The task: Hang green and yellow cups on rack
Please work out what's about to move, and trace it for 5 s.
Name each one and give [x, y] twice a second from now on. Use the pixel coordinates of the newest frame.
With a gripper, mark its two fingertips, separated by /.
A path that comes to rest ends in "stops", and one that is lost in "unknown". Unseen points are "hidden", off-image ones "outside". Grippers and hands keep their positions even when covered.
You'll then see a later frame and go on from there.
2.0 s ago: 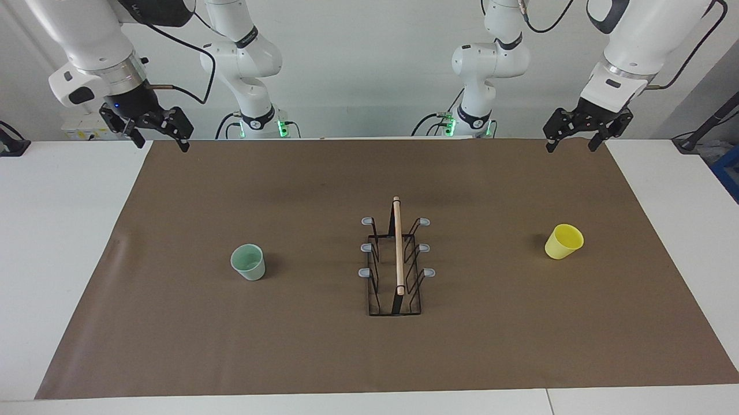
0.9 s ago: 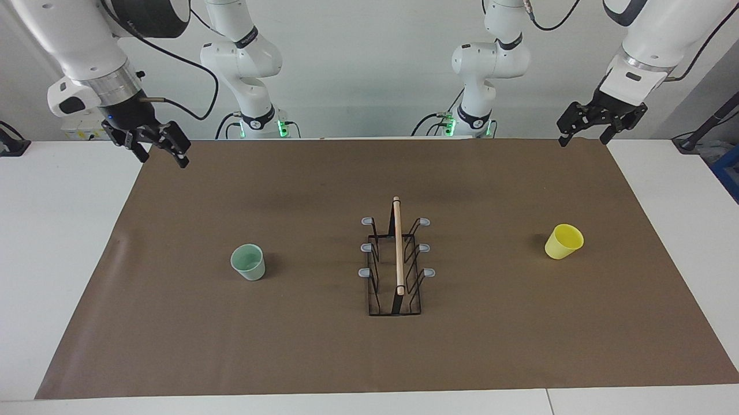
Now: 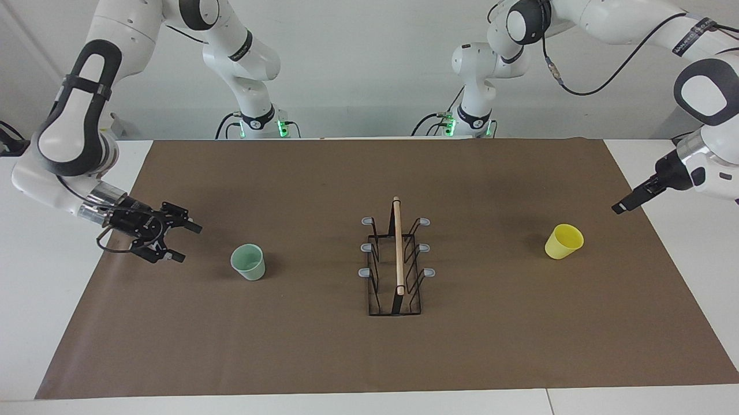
green cup: [248, 262] [248, 262] [248, 262] [248, 262] [248, 262] [249, 262] [251, 266] [254, 265] [271, 250] [280, 239] [298, 232]
robot's left gripper: [618, 212]/[638, 195] [634, 228]/[631, 201] [646, 245]/[626, 216] [648, 252]/[621, 223] [647, 252]/[620, 224] [620, 250]/[597, 224] [599, 248]/[576, 224] [581, 255]/[557, 232] [580, 255]/[554, 234] [575, 261]/[548, 240] [575, 262]/[548, 242]
robot's right gripper: [203, 232]/[187, 259] [225, 225]/[213, 256] [233, 236]/[220, 266] [243, 245]/[230, 275] [250, 249]/[237, 279] [254, 251]/[242, 281] [257, 257]/[248, 278] [259, 255]/[252, 274] [266, 246]/[272, 251] [270, 244]/[285, 232] [284, 246]/[301, 221]

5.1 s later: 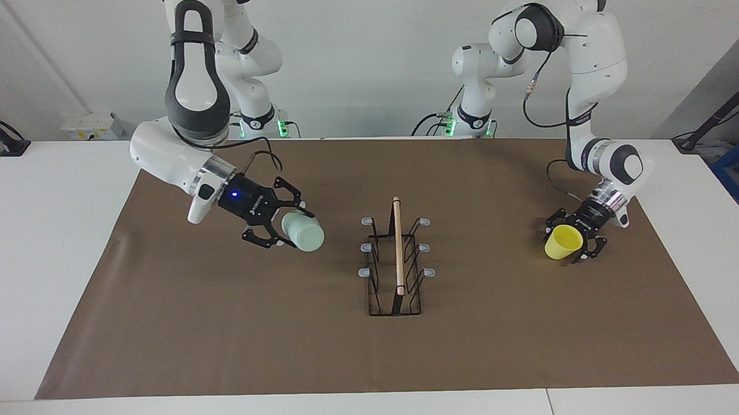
green cup: [303, 231] [338, 212] [359, 202] [359, 206] [361, 210] [365, 212] [366, 219] [367, 230] stops
yellow cup: [563, 241] [567, 240] [579, 238] [595, 234] [613, 224] [621, 211] [617, 199] [599, 187] [579, 176] [550, 175] [527, 171]
robot's left gripper: [574, 263]/[547, 242] [566, 261]/[547, 247] [581, 258]/[560, 244] [597, 257]/[574, 241] [620, 247]/[597, 231] [632, 234]/[611, 218] [633, 224]/[615, 207] [607, 210]/[595, 192] [590, 197]/[582, 178] [562, 196]/[556, 176] [529, 185]/[525, 166]
robot's right gripper: [295, 245]/[311, 218] [342, 223]/[357, 198] [349, 212]/[365, 189] [352, 216]/[367, 194] [352, 221]/[368, 200] [359, 223]/[374, 202] [359, 226]/[373, 206] [353, 229]/[373, 202] [335, 224]/[360, 198] [285, 235]/[311, 207] [237, 240]/[265, 212]

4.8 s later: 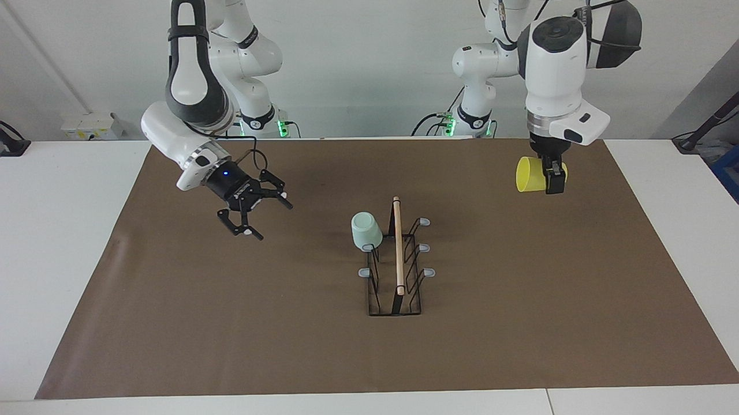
yellow cup: [539, 174] [508, 167] [489, 165] [457, 187] [440, 203] [438, 207] [436, 209] [428, 215] [418, 225] [420, 232] [420, 232]
robot's left gripper: [547, 191]/[541, 171] [509, 180]/[507, 161] [496, 180]/[497, 159] [465, 205]/[467, 185] [453, 220]/[455, 201] [451, 221]/[453, 202] [441, 229]/[445, 210] [436, 231]/[440, 213] [428, 231]/[433, 209] [426, 231]/[432, 205] [427, 217]/[432, 191]
robot's right gripper: [254, 239]/[281, 210] [224, 241]/[253, 214] [187, 236]/[226, 219] [169, 211]/[211, 206] [150, 154]/[190, 158] [147, 139]/[186, 144] stops

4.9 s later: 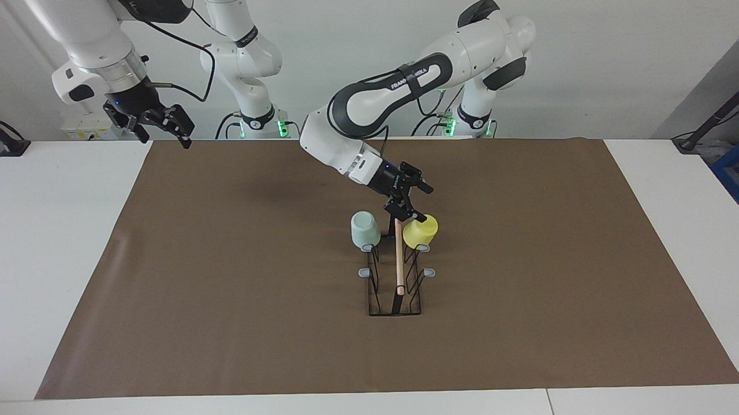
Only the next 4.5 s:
robot's left gripper: [426, 220]/[432, 194] [449, 207]/[451, 179] [488, 200]/[492, 170] [538, 194]/[552, 165] [554, 179]/[586, 163] [580, 161]/[621, 157] [576, 148]/[618, 147] [569, 145]/[611, 145] [565, 144]/[605, 145] [560, 144]/[600, 144]

